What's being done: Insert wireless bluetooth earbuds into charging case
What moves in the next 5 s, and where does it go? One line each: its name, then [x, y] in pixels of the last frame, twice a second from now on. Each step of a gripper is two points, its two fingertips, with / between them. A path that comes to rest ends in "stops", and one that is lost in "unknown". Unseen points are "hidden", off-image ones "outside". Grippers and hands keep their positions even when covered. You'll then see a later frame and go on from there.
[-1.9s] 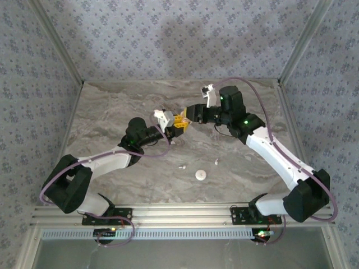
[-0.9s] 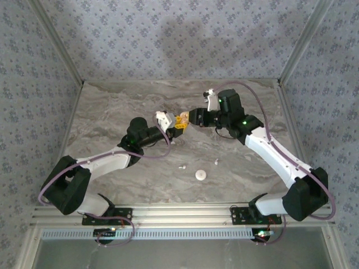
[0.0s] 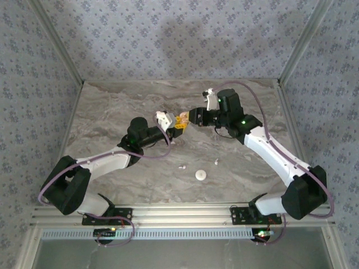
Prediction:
robot's right gripper: [187, 115]/[191, 115] [191, 115]/[194, 114] [190, 118]/[193, 116] [186, 119]/[189, 116] [184, 119]/[187, 116] [183, 118]/[186, 115] [183, 119]/[187, 116] [183, 122]/[186, 118] [186, 120]/[193, 113] [190, 114]/[193, 113] [184, 115]/[187, 114]

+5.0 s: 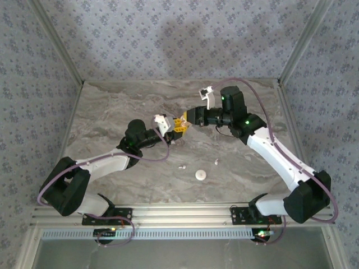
robot's right gripper: [184, 115]/[187, 114] [183, 115]/[186, 115] [182, 117]/[184, 116] [184, 119]/[186, 118] [183, 120]/[185, 119] [184, 122]/[186, 120] [184, 123]/[186, 120] [186, 125]/[187, 121] [186, 125]/[187, 122] [187, 127]/[187, 124] [188, 130]/[187, 122]

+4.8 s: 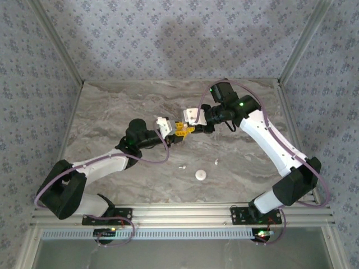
pink charging case: [187, 124] [186, 120] [183, 118] stops
pink earbud: [187, 127] [188, 123] [186, 120] hidden hidden hidden hidden [186, 119] hidden hidden hidden
robot's left gripper: [186, 126]/[187, 130] [184, 123]/[186, 126] [181, 120]/[183, 124] stops
robot's right gripper: [188, 129]/[187, 123] [191, 129]/[191, 120] [188, 122]/[193, 115] [180, 120]/[191, 118] [179, 121]/[192, 120] [181, 121]/[191, 121] [182, 122]/[191, 122] [191, 122]/[201, 122] [181, 123]/[196, 121] stops

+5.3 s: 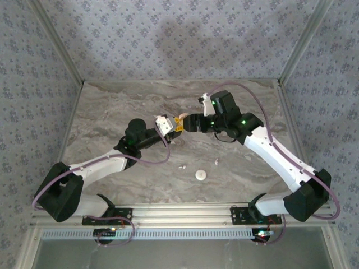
pink charging case: [184, 118] [183, 118] [183, 117] [183, 116] [183, 117] hidden hidden [187, 124] [188, 127] [190, 129] [190, 129]
pink earbud: hidden [186, 119] [186, 118] hidden hidden hidden hidden hidden hidden [191, 131] [191, 132]
robot's left gripper: [181, 121]/[183, 124] [181, 120]/[183, 124] [181, 119]/[183, 122] [182, 118]/[184, 122] [182, 118]/[184, 122] [182, 119]/[184, 122] [183, 122]/[185, 126] [187, 128]/[188, 132] stops
robot's right gripper: [184, 123]/[197, 123] [189, 120]/[202, 120] [188, 118]/[196, 117] [182, 118]/[190, 117] [181, 118]/[187, 117] [180, 119]/[185, 119] [182, 123]/[185, 122] [186, 129]/[188, 127] [187, 131]/[189, 126] [191, 125]/[195, 117] [194, 126]/[201, 114]

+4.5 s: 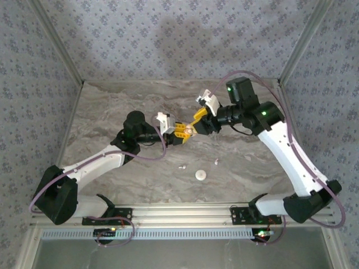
pink earbud: [191, 131] [191, 132] [191, 132] [191, 132] [193, 131] [194, 130] [194, 129] [195, 127] [196, 125] hidden hidden
robot's right gripper: [191, 125]/[195, 117] [194, 126]/[201, 114] [190, 128]/[196, 117] [192, 128]/[199, 117] [196, 127]/[204, 115] [195, 127]/[203, 115] [196, 123]/[204, 113] [199, 120]/[208, 111] [201, 120]/[209, 112] [199, 119]/[208, 109] [193, 123]/[201, 113]

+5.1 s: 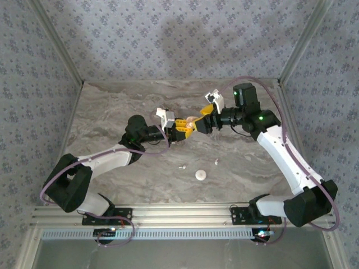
pink charging case: [192, 123] [192, 123] [192, 123] [192, 126] [192, 127] [192, 125] [194, 121] [194, 137] [195, 140] [192, 141] [192, 140]
robot's left gripper: [191, 125]/[192, 128] [191, 126]/[192, 129] [191, 125]/[192, 128] [191, 127]/[192, 130] [191, 129]/[191, 132] [189, 123]/[190, 126] [191, 122]/[193, 122] [192, 136]/[195, 135] [194, 139]/[197, 138] [185, 140]/[191, 138] [170, 134]/[178, 132]
robot's right gripper: [193, 123]/[200, 113] [193, 125]/[201, 115] [195, 124]/[204, 114] [198, 121]/[205, 111] [190, 124]/[193, 118] [201, 131]/[204, 124] [208, 142]/[218, 144] [214, 152]/[225, 157] [212, 151]/[222, 155] [209, 153]/[221, 158] [199, 163]/[214, 163]

